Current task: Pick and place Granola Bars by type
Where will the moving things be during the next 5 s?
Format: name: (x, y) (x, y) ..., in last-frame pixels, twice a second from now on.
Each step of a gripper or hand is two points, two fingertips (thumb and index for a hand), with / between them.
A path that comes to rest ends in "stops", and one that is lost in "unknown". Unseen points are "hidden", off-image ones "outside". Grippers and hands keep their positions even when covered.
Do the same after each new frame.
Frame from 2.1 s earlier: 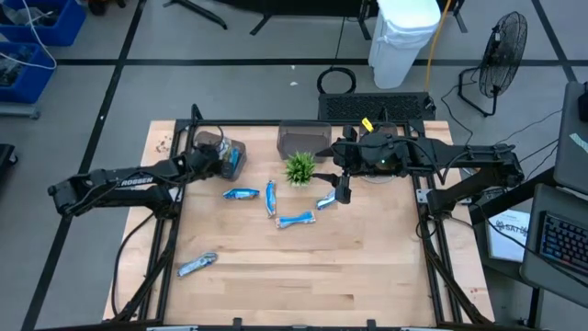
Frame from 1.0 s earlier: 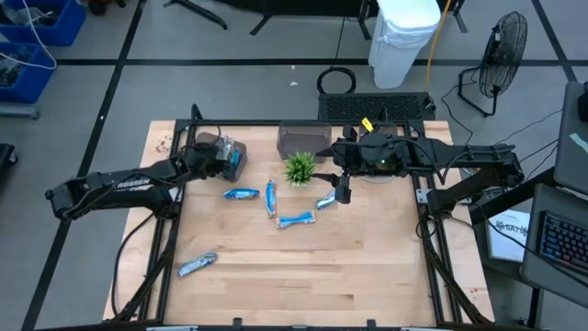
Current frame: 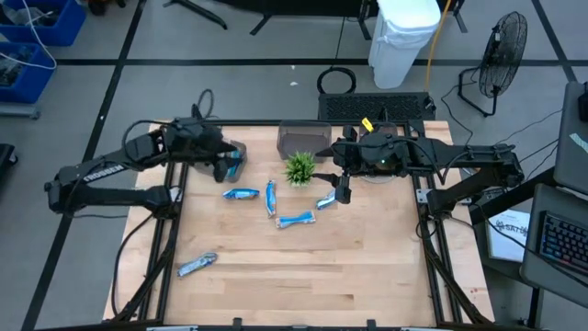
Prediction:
robot's left gripper: (238, 150)/(244, 161) (253, 172)/(255, 186) (260, 181)/(261, 194) (273, 196)/(274, 208) (288, 213)/(289, 223) (289, 209)/(290, 219) (289, 208)/(291, 218) (292, 214)/(293, 223) (290, 212)/(292, 221) (291, 217)/(292, 225) (292, 222)/(292, 222)
robot's right gripper: (313, 173)/(316, 155) (313, 173)/(316, 155) (315, 184)/(316, 167) (313, 191)/(313, 174) (319, 196)/(319, 179) (335, 205)/(333, 188) (347, 213)/(345, 198) (350, 215)/(349, 201) (355, 216)/(353, 203) stops

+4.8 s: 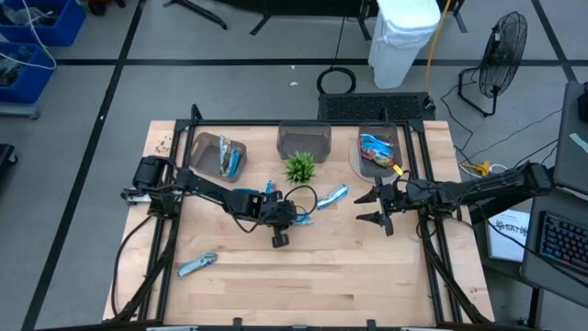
blue granola bar: (293, 220) (296, 218) (286, 202) (254, 165) (213, 133) (210, 133) (213, 145) (216, 154) (217, 156) stops
robot's left gripper: (292, 222)/(292, 223) (295, 221)/(295, 221) (286, 206)/(286, 206) (255, 172)/(255, 172) (212, 138)/(212, 138) (206, 141)/(206, 141) (214, 153)/(214, 153) (216, 161)/(216, 161) (218, 162)/(220, 163) (215, 159)/(225, 163) (223, 149)/(234, 150)

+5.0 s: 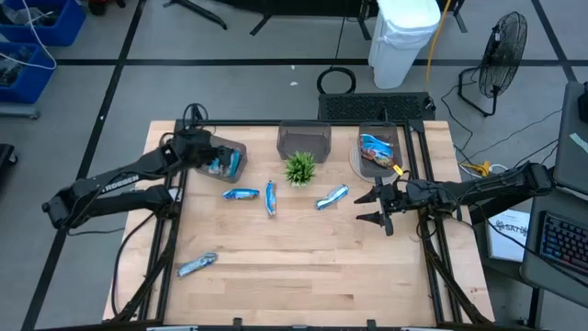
robot's left gripper: (223, 149)/(234, 150) (240, 157)/(248, 159) (239, 151)/(249, 152) (256, 150)/(268, 151) (257, 177)/(270, 178) (258, 190)/(271, 191) (260, 202)/(273, 202) (264, 206)/(276, 207) (267, 209)/(272, 210) (263, 215)/(265, 215) (256, 209)/(258, 209)

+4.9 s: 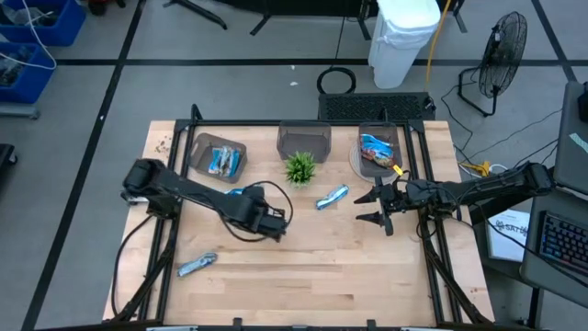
blue granola bar: hidden (246, 189) (227, 167) (211, 145) (208, 143) (207, 145) (206, 147) (205, 150) stops
robot's left gripper: (257, 211)/(259, 211) (248, 202)/(250, 202) (225, 187)/(226, 187) (209, 158)/(210, 158) (198, 139)/(200, 140) (202, 145)/(203, 146) (205, 155)/(206, 156) (205, 156)/(206, 156) (203, 162)/(204, 162) (203, 165)/(206, 165) (200, 163)/(213, 165)

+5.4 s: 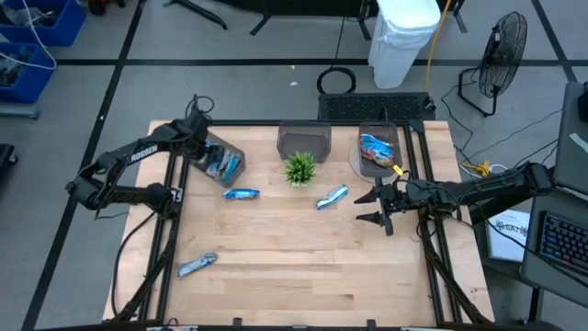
blue granola bar: (241, 194) (241, 194) (241, 194) (241, 194) (241, 194) (241, 194) (241, 194) (240, 192) (239, 189) (241, 176) (245, 156)
robot's left gripper: (202, 156)/(217, 158) (209, 153)/(222, 157) (220, 149)/(231, 157) (248, 154)/(250, 169) (250, 173)/(249, 188) (253, 186)/(251, 201) (251, 190)/(249, 203) (249, 192)/(249, 196) (250, 192)/(249, 193) (252, 177)/(252, 178) (259, 146)/(259, 146)

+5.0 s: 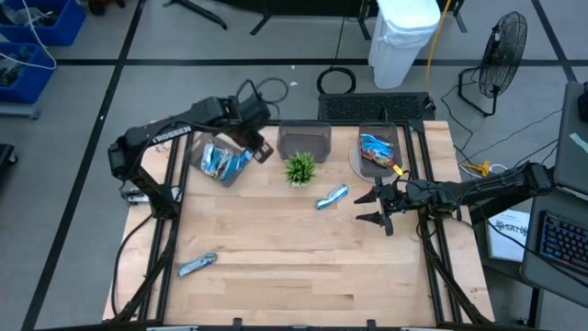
blue granola bar: (245, 156) (262, 148) (278, 139) (288, 136) (289, 139) (288, 142) (287, 145) (290, 145) stops
human hand: outside outside outside (295, 329)/(276, 307) (306, 327)/(285, 301) (312, 327)/(292, 299) (312, 328)/(293, 302) (311, 329)/(292, 304) outside outside outside
robot's left gripper: (259, 146)/(259, 146) (263, 131)/(264, 131) (277, 129)/(278, 129) (288, 118)/(289, 118) (289, 123)/(290, 123) (290, 128)/(291, 128) (287, 134)/(291, 135) (284, 133)/(294, 135) (280, 110)/(293, 115) (266, 122)/(274, 136) (252, 172)/(253, 190)

